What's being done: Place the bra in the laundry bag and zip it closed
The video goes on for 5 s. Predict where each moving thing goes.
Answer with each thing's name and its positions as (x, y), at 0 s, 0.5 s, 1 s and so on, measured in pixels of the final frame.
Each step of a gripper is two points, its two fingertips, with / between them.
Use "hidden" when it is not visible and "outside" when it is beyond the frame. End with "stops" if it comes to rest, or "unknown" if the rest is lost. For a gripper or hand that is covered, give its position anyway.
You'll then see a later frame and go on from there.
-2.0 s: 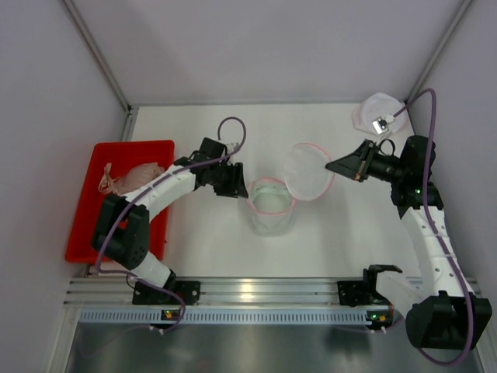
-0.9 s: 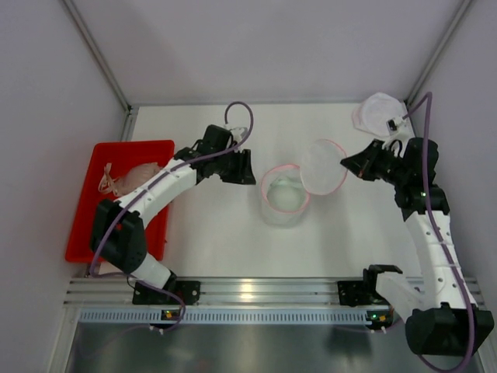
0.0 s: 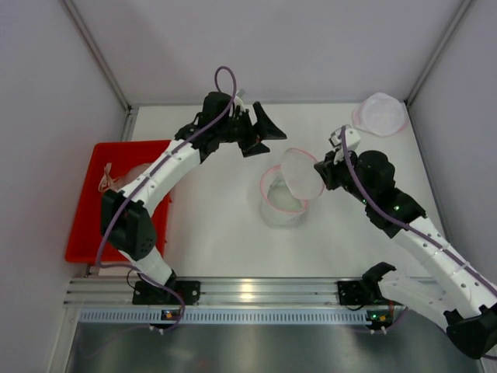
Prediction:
white mesh laundry bag with pink trim: (289, 189) (286, 191) (285, 193) (286, 196) (286, 197) (286, 201) (284, 203) (282, 202) stops
pale green bra: (283, 199) (283, 199) (283, 200) (283, 203) (282, 208) (281, 212) (279, 213) (277, 216) (276, 218) hidden hidden
robot's left gripper: (270, 149)/(286, 136) (286, 157)/(303, 142) (303, 163)/(309, 159) (295, 174)/(295, 174) (282, 179)/(282, 179) (281, 186)/(281, 186) (281, 189)/(281, 189) (277, 172)/(277, 172) (242, 140)/(249, 141) (259, 181)/(267, 192) (276, 210)/(282, 221)
robot's right gripper: (316, 164)/(316, 164) (308, 159)/(308, 159) (299, 165)/(303, 162) (301, 173)/(323, 153) (323, 179)/(333, 181) (314, 187)/(320, 186) (302, 191)/(305, 189) (301, 196)/(302, 196) stops

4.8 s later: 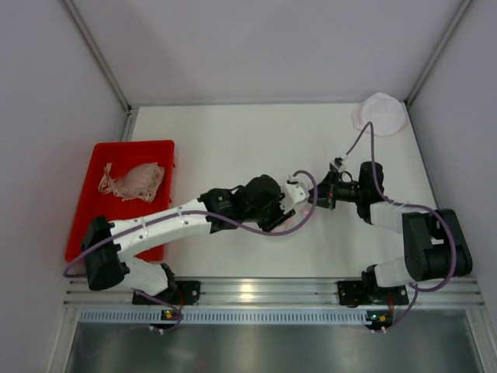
robot's left gripper: (277, 213)/(282, 222) (251, 177)/(263, 181) (268, 177)/(276, 177) (255, 161)/(264, 161) (271, 184)/(276, 184) (273, 189)/(273, 189) (274, 190)/(274, 190) (275, 189)/(275, 189) (275, 182)/(275, 182) (275, 185)/(275, 185) (277, 191)/(277, 191)
robot's right gripper: (300, 197)/(300, 197) (301, 202)/(301, 202) (298, 187)/(298, 186) (300, 206)/(300, 206) (299, 203)/(299, 203) (299, 197)/(298, 196) (304, 188)/(312, 185) (319, 190)/(331, 189) (315, 205)/(322, 213) (303, 202)/(306, 209) (301, 204)/(301, 207)

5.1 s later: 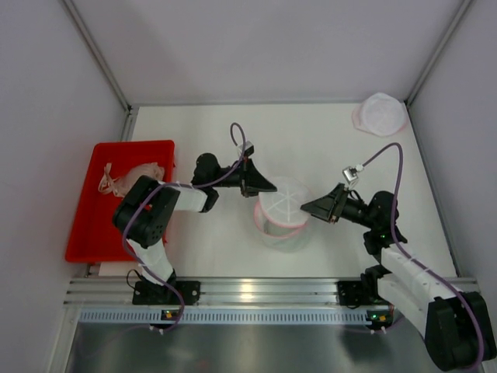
robot's left gripper: (277, 188)/(277, 188) (273, 189)/(273, 187) (245, 151)/(250, 158) (297, 215)/(294, 223) (306, 224)/(302, 231) (306, 221)/(302, 228) (304, 219)/(301, 225) (303, 216)/(299, 225) (302, 215)/(298, 223) (303, 212)/(299, 222) (301, 213)/(298, 219)

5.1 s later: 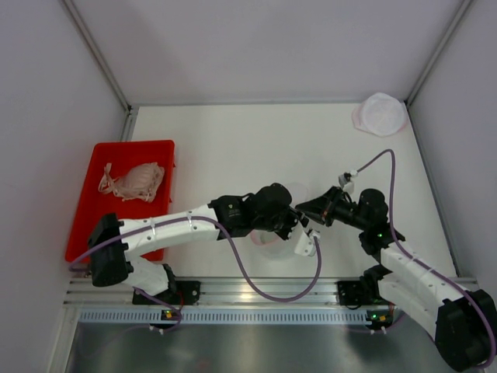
robot's left gripper: (300, 214)/(298, 218) (300, 215)/(298, 219) (303, 215)/(299, 220) (303, 216)/(299, 222) (302, 219)/(298, 223) (299, 222)/(299, 223) (295, 218)/(289, 225) (293, 212)/(288, 219) (290, 213)/(286, 219) (282, 210)/(279, 218) (281, 223)/(277, 230)
robot's right gripper: (296, 206)/(296, 207) (296, 206)/(296, 206) (296, 206)/(296, 207) (295, 207)/(296, 207) (294, 209)/(294, 210) (291, 208)/(291, 208) (290, 206)/(290, 206) (291, 204)/(291, 205) (290, 205)/(290, 206) (292, 218)/(292, 218) (292, 224)/(292, 224)

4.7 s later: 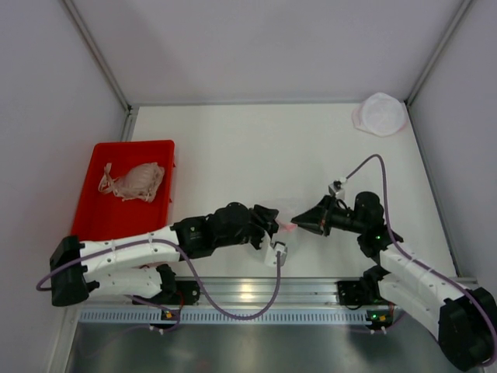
white mesh laundry bag with pink trim: (274, 228) (274, 230) (274, 232) (273, 233) (273, 233) (271, 233) (268, 236) (268, 237) (269, 236) (264, 232) (268, 231)
robot's left gripper: (278, 212)/(275, 221) (286, 242)/(281, 247) (297, 246)/(290, 251) (295, 241)/(292, 243) (290, 243)/(289, 244) (285, 242)/(284, 243) (276, 246)/(275, 247) (281, 242)/(280, 243) (285, 236)/(284, 238) (284, 236)/(284, 238) (277, 240)/(277, 242)
robot's right gripper: (292, 220)/(292, 221) (291, 226)/(291, 226) (290, 230)/(290, 230) (289, 231)/(290, 232) (288, 231)/(288, 232) (285, 228)/(285, 228) (287, 219)/(288, 220) (288, 212)/(294, 217) (282, 225)/(288, 231) (279, 216)/(279, 216) (275, 190)/(285, 196)

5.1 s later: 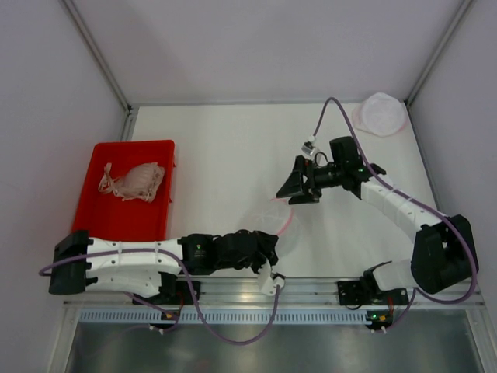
robot's left gripper: (277, 239)/(277, 240) (282, 229)/(281, 230) (284, 228)/(283, 229) (282, 226)/(281, 228) (281, 231)/(281, 232) (281, 233)/(281, 234) (282, 233)/(281, 234) (275, 234)/(274, 235) (274, 238)/(274, 240) (280, 233)/(279, 234) (279, 230)/(278, 231)
robot's right gripper: (277, 195)/(289, 201) (277, 219)/(285, 223) (278, 218)/(278, 218) (275, 198)/(283, 196) (313, 223)/(315, 198) (288, 229)/(286, 214) (282, 225)/(281, 220) (291, 209)/(291, 209) (300, 215)/(297, 198) (287, 236)/(283, 220) (286, 218)/(286, 218)

